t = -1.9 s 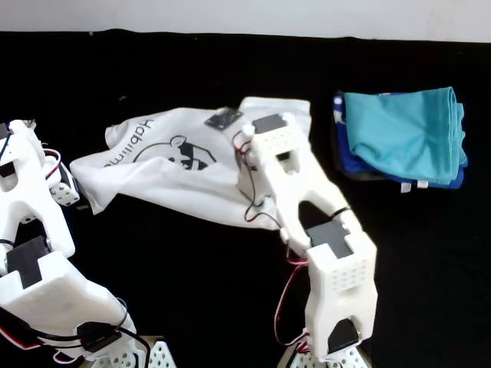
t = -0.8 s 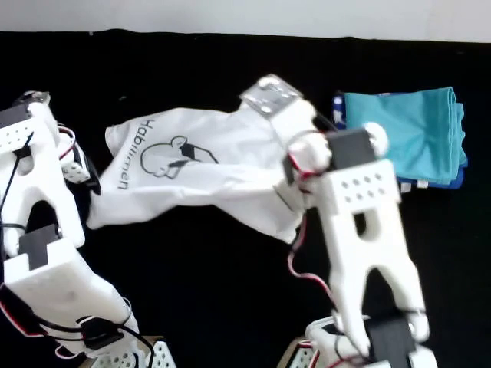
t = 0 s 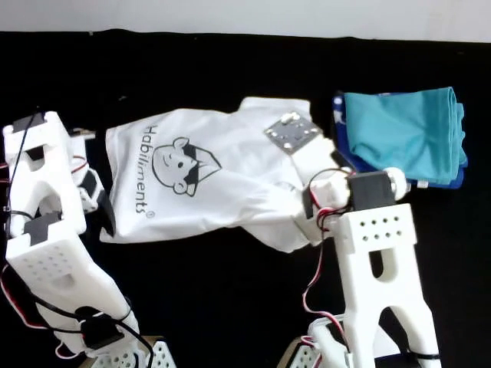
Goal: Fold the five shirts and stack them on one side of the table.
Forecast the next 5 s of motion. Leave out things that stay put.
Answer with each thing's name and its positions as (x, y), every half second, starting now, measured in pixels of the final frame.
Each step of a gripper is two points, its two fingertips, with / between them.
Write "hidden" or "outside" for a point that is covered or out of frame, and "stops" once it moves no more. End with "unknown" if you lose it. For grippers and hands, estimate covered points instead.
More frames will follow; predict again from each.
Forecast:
white printed T-shirt: (210, 173) (222, 169) (234, 163) (236, 163) (236, 163) (236, 163) (239, 156) (237, 142) (215, 115) (202, 149) (216, 156)
left gripper: (110, 236)/(114, 235) (139, 201)/(143, 199) (138, 163)/(142, 163) (134, 171)/(153, 177) (145, 188)/(167, 194) (160, 208)/(183, 211) (155, 183)/(167, 184) (136, 148)/(140, 147) (62, 93)/(67, 94) (5, 111)/(12, 113) (19, 123)/(25, 123)
right gripper: (316, 203)/(321, 201) (343, 177)/(348, 176) (360, 166)/(364, 165) (349, 165)/(354, 164) (347, 165)/(351, 163) (347, 165)/(351, 163) (351, 149)/(355, 148) (355, 124)/(360, 123) (360, 68)/(366, 66) (367, 61)/(377, 54) (382, 93)/(393, 85)

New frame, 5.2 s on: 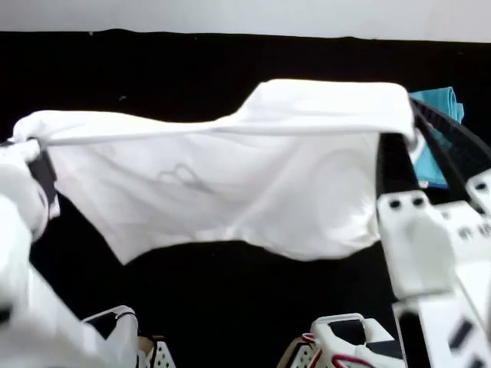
white printed T-shirt: (226, 171) (230, 205) (192, 148) (188, 147) (193, 161) (196, 172) (196, 179) stops
left gripper: (23, 139)/(29, 138) (8, 176)/(15, 174) (43, 96)/(48, 97) (62, 110)/(67, 111) (77, 148)/(82, 147) (84, 180)/(88, 179) (78, 205)/(83, 204) (75, 210)/(84, 208) (73, 201)/(89, 198) (71, 191)/(95, 188) (64, 178)/(87, 174)
right gripper: (394, 108)/(406, 99) (414, 123)/(427, 114) (301, 28)/(308, 26) (277, 44)/(283, 43) (276, 87)/(281, 86) (277, 124)/(282, 122) (284, 149)/(288, 147) (284, 156)/(293, 154) (280, 153)/(296, 148) (275, 149)/(299, 142) (264, 125)/(288, 119)

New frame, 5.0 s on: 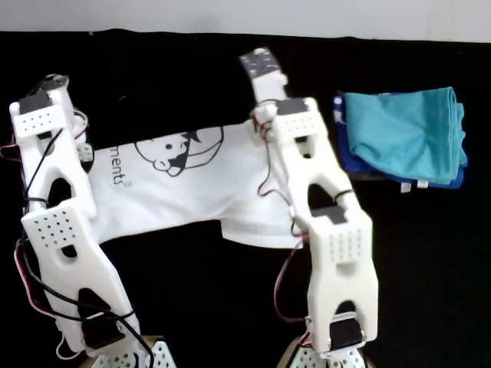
left gripper: (64, 178)/(87, 174) (56, 168)/(78, 163) (47, 169)/(69, 163) (56, 214)/(80, 210) (61, 229)/(85, 226) (65, 225)/(87, 224) stops
right gripper: (264, 125)/(288, 119) (286, 109)/(311, 105) (284, 109)/(310, 104) (270, 109)/(297, 101) (244, 105)/(270, 96) (244, 189)/(269, 182) (240, 182)/(264, 172) (236, 183)/(259, 172) (243, 219)/(266, 208) (230, 238)/(252, 225) (233, 235)/(255, 222)

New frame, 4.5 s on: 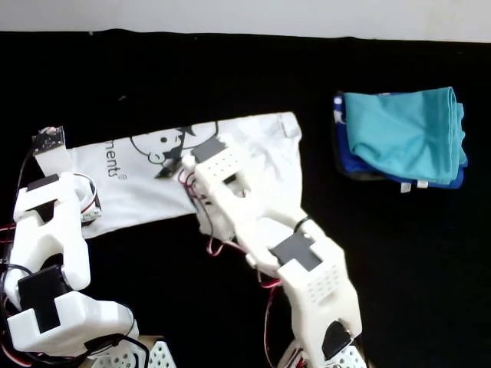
white printed T-shirt: (189, 176) (189, 176) (189, 176) (189, 176) (189, 176) (189, 176) (183, 169) (180, 166) stops
right gripper: (230, 238)/(252, 225) (233, 235)/(255, 222) (236, 232)/(258, 219) (235, 240)/(257, 227) (235, 239)/(246, 232) (249, 228)/(253, 225) (250, 190)/(255, 188) (245, 146)/(250, 145) (261, 147)/(272, 144) (276, 148)/(294, 144) (291, 149)/(315, 143)

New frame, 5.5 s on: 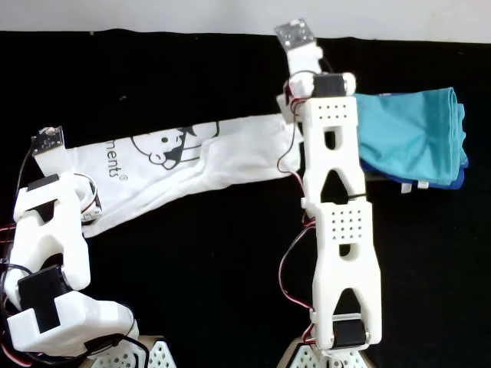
left gripper: (65, 225)/(87, 224) (65, 225)/(87, 224) (65, 225)/(87, 224) (65, 225)/(87, 224) (65, 225)/(87, 224) (65, 225)/(87, 224) (65, 225)/(87, 224) (65, 225)/(87, 224) (65, 224)/(88, 221) (66, 217)/(92, 204) (68, 212)/(96, 196)
right gripper: (295, 116)/(321, 109) (295, 136)/(320, 131) (301, 170)/(319, 166) (300, 125)/(311, 122) (280, 139)/(292, 134) (259, 152)/(273, 147) (241, 162)/(256, 155) (229, 154)/(246, 146) (225, 142)/(244, 133) (256, 114)/(276, 106) (287, 113)/(309, 105)

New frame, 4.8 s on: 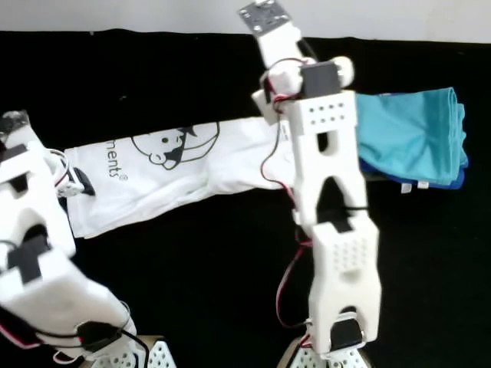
white printed T-shirt: (180, 169) (181, 169) (149, 177) (107, 185) (129, 179) (151, 173) (161, 172) stops
left gripper: (67, 212)/(94, 195) (78, 210)/(97, 200) (91, 206)/(96, 205) outside outside (211, 159)/(216, 157) (168, 161)/(193, 163) (168, 163)/(190, 167) (156, 186)/(178, 190) (107, 223)/(131, 222) (68, 253)/(94, 248)
right gripper: (274, 97)/(296, 90) (319, 143)/(340, 137) (358, 187)/(379, 186) (357, 210)/(376, 209) (349, 227)/(368, 225) (341, 244)/(359, 242) (338, 251)/(356, 248) (338, 251)/(356, 248) (338, 242)/(356, 240) (337, 228)/(356, 226) (337, 217)/(356, 215)

